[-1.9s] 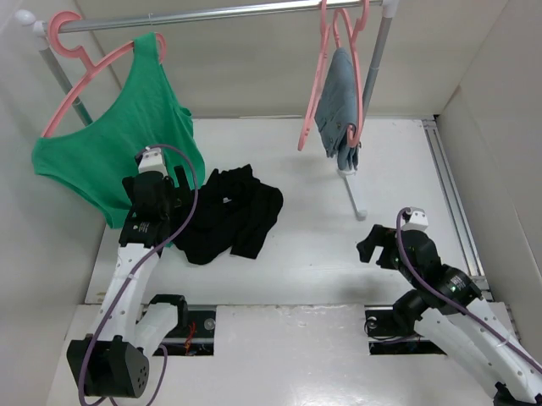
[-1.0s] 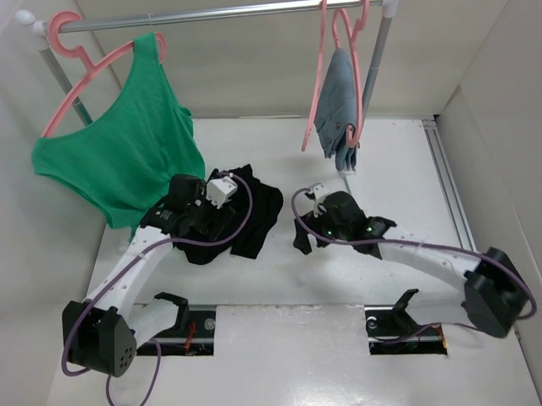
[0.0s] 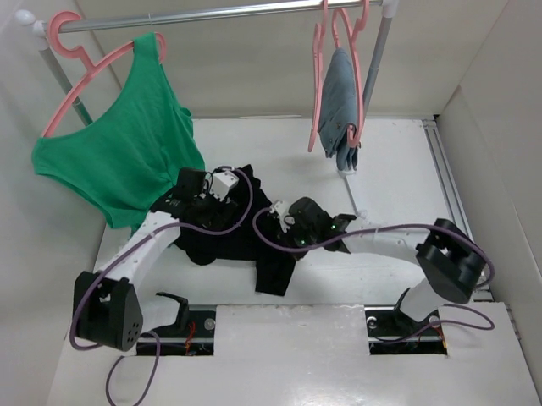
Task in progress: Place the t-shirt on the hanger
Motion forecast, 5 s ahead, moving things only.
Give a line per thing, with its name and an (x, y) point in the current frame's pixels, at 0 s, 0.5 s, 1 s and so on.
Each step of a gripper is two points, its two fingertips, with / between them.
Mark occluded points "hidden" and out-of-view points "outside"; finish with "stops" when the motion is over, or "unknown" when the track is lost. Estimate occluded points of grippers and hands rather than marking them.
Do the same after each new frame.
black t-shirt: (238, 226) (248, 236) stops
pink plastic hanger: (318, 76) (318, 74) (319, 75) (319, 73) (319, 75) (319, 72) (320, 72) (320, 72) (321, 74) (318, 69) (313, 66)
robot's left gripper: (200, 203)/(222, 222) (220, 214)/(221, 215) (213, 213)/(214, 215) (213, 220)/(214, 222) (203, 208)/(223, 231) (224, 205)/(235, 220) (224, 210)/(225, 211) (219, 209)/(221, 210) stops
robot's right gripper: (283, 255)/(283, 255) (299, 268)/(315, 251) (261, 234)/(273, 215) (235, 224)/(245, 207) (236, 209)/(236, 209) (235, 206)/(235, 206) (243, 209)/(248, 202) (272, 204)/(289, 181) (307, 114)/(336, 84) (306, 78)/(331, 65) (318, 77)/(319, 76)

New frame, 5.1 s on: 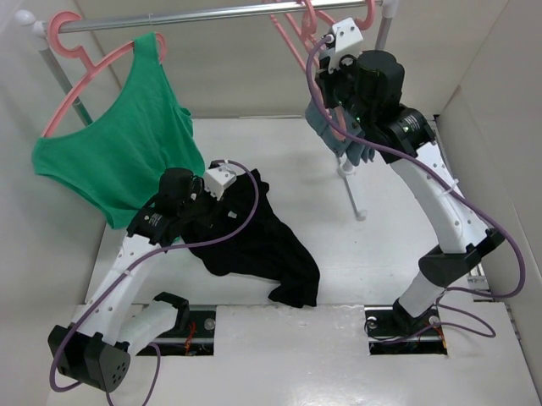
pink plastic hanger: (312, 66) (284, 74) (300, 186) (306, 221) (293, 219) (279, 216) (270, 216) (265, 224) (265, 228) (265, 227) (257, 205)
robot's left gripper: (220, 205)/(222, 206) (221, 201)/(223, 202) (225, 192)/(226, 193) (222, 185)/(223, 186) (225, 187)/(226, 188) (239, 185)/(240, 186) (255, 179)/(259, 199) (235, 176)/(240, 215) (231, 196)/(231, 230) (232, 219)/(232, 221) (230, 205)/(231, 208)
robot's right gripper: (319, 76)/(320, 76) (308, 98)/(309, 97) (324, 213)/(325, 212) (334, 237)/(334, 236) (323, 235)/(324, 234) (295, 221)/(296, 220) (286, 221)/(286, 220) (282, 226)/(282, 224) (284, 231)/(284, 230) (288, 229)/(288, 228) (284, 206)/(305, 183)

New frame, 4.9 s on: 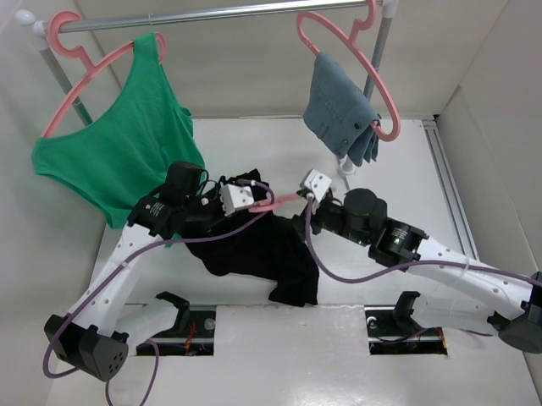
black t-shirt: (248, 237) (248, 236) (247, 235) (253, 236) (260, 236) (265, 234) (262, 230) (262, 230) (259, 232) (268, 222) (279, 192)
pink plastic hanger: (257, 206) (257, 197) (257, 187) (261, 199) (266, 223) (270, 219) (267, 220) (268, 220) (280, 216) (283, 188) (286, 130)
robot's left gripper: (232, 211)/(233, 213) (230, 200)/(232, 202) (233, 199)/(234, 201) (229, 213)/(230, 215) (230, 232)/(230, 235) (226, 229)/(227, 232) (231, 224)/(232, 227) (236, 226)/(237, 229) (234, 214)/(234, 216) (219, 191)/(223, 206) (194, 143)/(219, 171)
robot's right gripper: (280, 217)/(296, 192) (284, 204)/(303, 197) (271, 211)/(285, 209) (303, 209)/(303, 209) (333, 213)/(333, 213) (334, 200)/(334, 200) (293, 224)/(306, 206) (283, 227)/(291, 205) (289, 227)/(289, 226) (309, 225)/(310, 224) (305, 156)/(306, 155)

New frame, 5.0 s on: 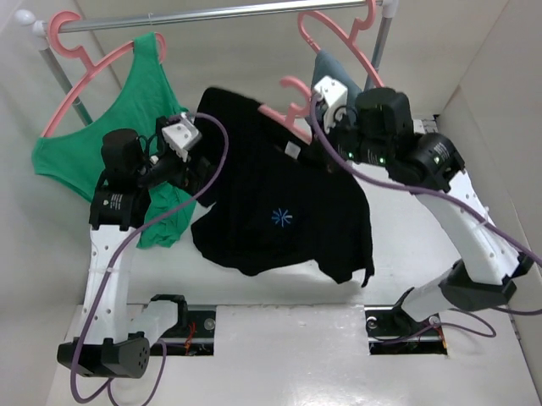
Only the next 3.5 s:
black t-shirt: (279, 190) (296, 152) (291, 122) (296, 117) (306, 126) (309, 123) (311, 121) (314, 123)
pink plastic hanger: (286, 127) (311, 87) (318, 55) (323, 51) (327, 61) stops
robot's left gripper: (192, 139)/(218, 166) (181, 123)/(214, 143) (183, 137)/(215, 155) (182, 144)/(214, 161) (190, 155)/(220, 171) (189, 173)/(218, 184) (187, 184)/(216, 194) (187, 185)/(216, 195)
robot's right gripper: (306, 150)/(307, 149) (326, 111)/(327, 110) (327, 64)/(328, 63) (310, 69)/(321, 67) (327, 96)/(365, 87) (313, 164)/(346, 142) (327, 251)/(354, 244) (381, 226)/(408, 238)

